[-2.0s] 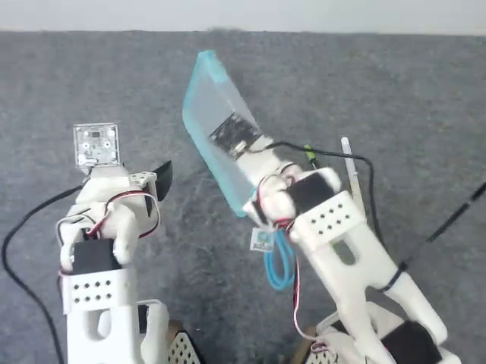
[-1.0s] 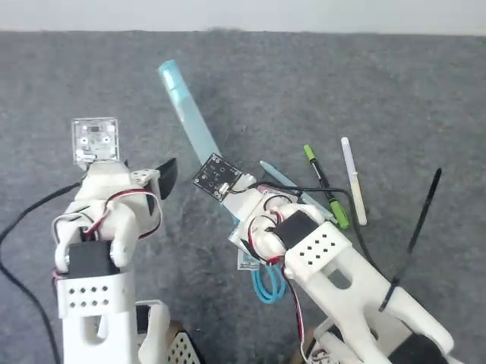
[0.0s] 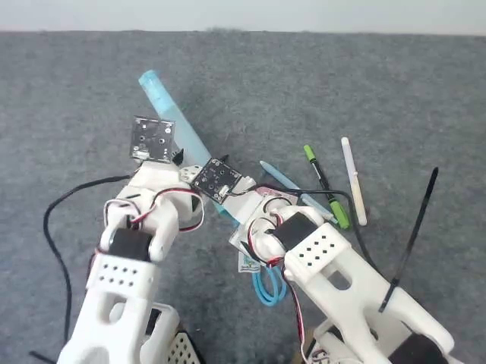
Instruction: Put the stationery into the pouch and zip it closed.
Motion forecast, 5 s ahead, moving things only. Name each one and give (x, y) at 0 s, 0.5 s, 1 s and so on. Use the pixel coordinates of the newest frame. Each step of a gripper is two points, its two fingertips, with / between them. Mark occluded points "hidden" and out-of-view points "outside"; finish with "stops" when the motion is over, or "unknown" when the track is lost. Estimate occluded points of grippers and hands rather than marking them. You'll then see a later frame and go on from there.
blue-trimmed mesh zipper pouch: (190, 147) (188, 151) (193, 166) (191, 164) (187, 165) (202, 160) (221, 153) (251, 157) (246, 158) (239, 154) (239, 153)
left gripper: (183, 149)/(229, 155) (169, 151)/(217, 153) (148, 165)/(195, 166) (158, 172)/(216, 184) (174, 187)/(235, 204) (172, 188)/(231, 201) (164, 184)/(222, 193) (156, 182)/(210, 189) (167, 188)/(225, 200) (170, 190)/(230, 206) (169, 186)/(228, 199)
right gripper: (241, 212)/(235, 218) (264, 201)/(257, 207) (262, 201)/(256, 207) (256, 183)/(250, 189) (248, 177)/(242, 183) (252, 183)/(246, 189) (260, 191)/(254, 197) (275, 197)/(269, 203) (266, 192)/(260, 198) (251, 180)/(245, 187) (249, 181)/(243, 187)

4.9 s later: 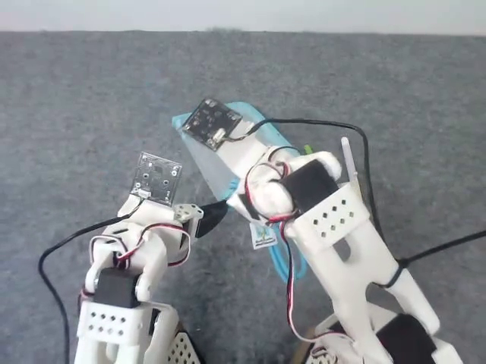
blue-trimmed mesh zipper pouch: (239, 154) (236, 148) (268, 154) (281, 164) (281, 172) (245, 165) (222, 159) (221, 159) (218, 151) (218, 151) (223, 152)
white and cream pen: (354, 181) (354, 181) (354, 181) (354, 181) (354, 181) (369, 182) stops
left gripper: (169, 187)/(229, 200) (166, 183)/(225, 192) (160, 183)/(218, 192) (179, 192)/(227, 208) (191, 198)/(217, 207) (172, 176)/(184, 177) (154, 169)/(162, 169) (158, 176)/(166, 176) (168, 179)/(176, 180) (185, 186)/(193, 189) (193, 188)/(200, 192)
right gripper: (249, 180)/(243, 187) (247, 184)/(241, 190) (248, 206)/(243, 212) (251, 218)/(246, 225) (259, 228)/(255, 235) (276, 226)/(271, 233) (283, 216)/(278, 222) (288, 205)/(282, 211) (294, 185)/(288, 190) (298, 172)/(292, 177) (297, 156)/(291, 160)

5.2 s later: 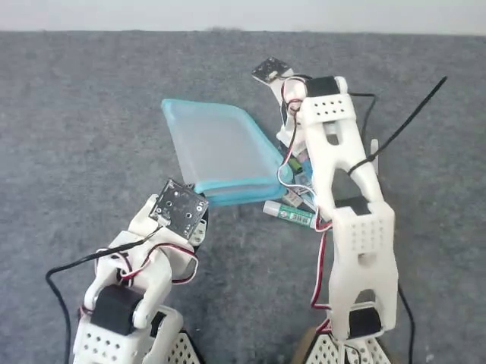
blue-trimmed mesh zipper pouch: (226, 152) (222, 147) (219, 154) (213, 151) (207, 149) (207, 149) (207, 149) (207, 149) (207, 149) (215, 150) (230, 151)
green and black pen: (320, 190) (320, 190) (320, 190) (320, 190) (320, 190) (319, 184) (317, 178) (303, 183) (270, 206) hidden hidden
left gripper: (194, 188)/(202, 193) (180, 182)/(187, 185) (175, 183)/(182, 186) (166, 182)/(173, 183) (158, 180)/(165, 180) (158, 180)/(165, 180) (158, 180)/(165, 180) (158, 180)/(165, 180) (158, 180)/(165, 180) (168, 181)/(176, 182) (186, 182)/(194, 185)
right gripper: (296, 149)/(289, 153) (302, 133)/(293, 138) (316, 147)/(299, 158) (327, 170)/(311, 180) (337, 193)/(323, 202) (335, 192)/(324, 199) (333, 191)/(325, 197) (321, 199)/(314, 204) (293, 218)/(288, 223) (267, 208)/(261, 214) (242, 180)/(235, 186)

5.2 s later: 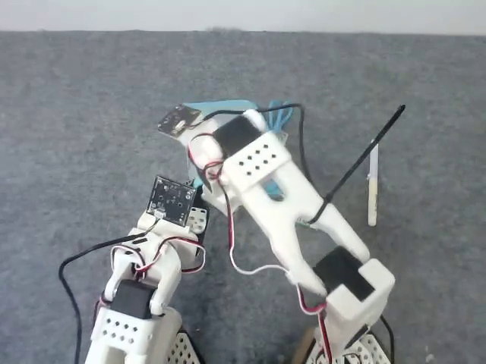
white and cream pen: (373, 183) (373, 183) (373, 183) (373, 183) hidden hidden (370, 177) (378, 165) (362, 152) (301, 183) (265, 224)
right gripper: (232, 168)/(224, 175) (291, 151)/(277, 160) (335, 158)/(318, 164) (368, 180)/(350, 182) (380, 189)/(361, 189) (376, 190)/(363, 190) (374, 189)/(366, 189) (381, 184)/(373, 184) (370, 176)/(361, 178) (317, 200)/(309, 205) (285, 233)/(279, 240)

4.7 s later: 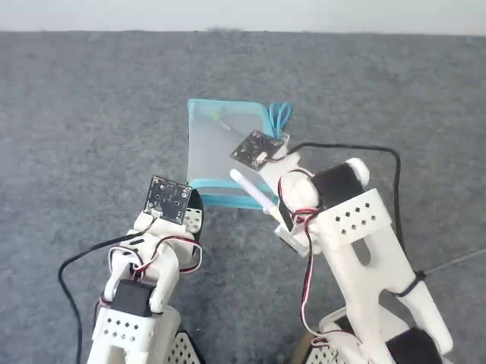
blue-trimmed mesh zipper pouch: (235, 153) (235, 153) (235, 153) (235, 153) (231, 152) (228, 152) (224, 152) (219, 153) stops
green and black pen: (238, 135) (238, 135) (238, 135) (238, 135) hidden hidden hidden (224, 135) stops
white and cream pen: (270, 206) (262, 235) (259, 223) (263, 185) hidden hidden hidden (232, 155) stops
light blue pen: hidden (301, 191) (301, 191) hidden hidden (301, 191) (301, 191) (301, 191) (301, 191) (301, 191) (316, 193)
left gripper: (188, 185)/(196, 188) (188, 185)/(196, 188) (188, 185)/(196, 188) (188, 185)/(196, 188) (188, 185)/(196, 188) (188, 185)/(196, 188) (181, 185)/(188, 188) (173, 186)/(181, 187) stops
right gripper: (289, 218)/(282, 225) (283, 243)/(276, 250) (278, 231)/(272, 238) (274, 189)/(268, 195) (258, 177)/(248, 185) (241, 165)/(229, 176) (282, 177)/(269, 189) (323, 190)/(309, 202) (320, 194)/(309, 204) (317, 198)/(309, 205) (327, 199)/(319, 204)

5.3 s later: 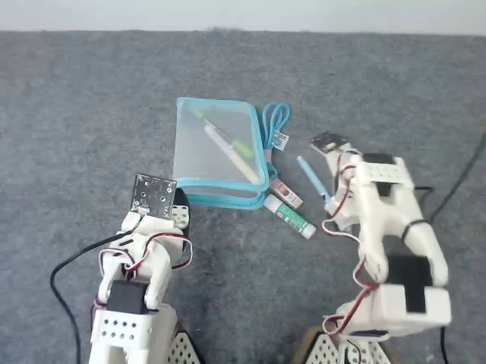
blue-trimmed mesh zipper pouch: (219, 153) (219, 153) (219, 153) (222, 153) (230, 153) (234, 154) (228, 155) (222, 155) (218, 155) (214, 155) (211, 155)
white and cream pen: (232, 155) (232, 155) (232, 155) (234, 153) (238, 152) hidden hidden (228, 146) (225, 145) (221, 145) (219, 145)
light blue pen: (324, 193) (298, 206) (272, 218) (263, 204) (259, 181) hidden hidden (232, 161) (229, 161) (226, 161) (224, 162)
left gripper: (173, 186)/(181, 187) (173, 186)/(181, 187) (173, 186)/(181, 187) (178, 185)/(186, 188) (194, 186)/(201, 191) (201, 188)/(208, 193) (187, 187)/(194, 191) (173, 186)/(181, 188) (169, 186)/(177, 188) (165, 186)/(173, 187) (163, 187)/(170, 187)
right gripper: (333, 199)/(326, 204) (317, 217)/(311, 223) (302, 235)/(297, 242) (287, 216)/(281, 222) (265, 181)/(258, 187) (255, 166)/(246, 174) (280, 161)/(268, 171) (306, 156)/(290, 167) (301, 175)/(286, 186) (296, 194)/(281, 206) (293, 205)/(279, 218)

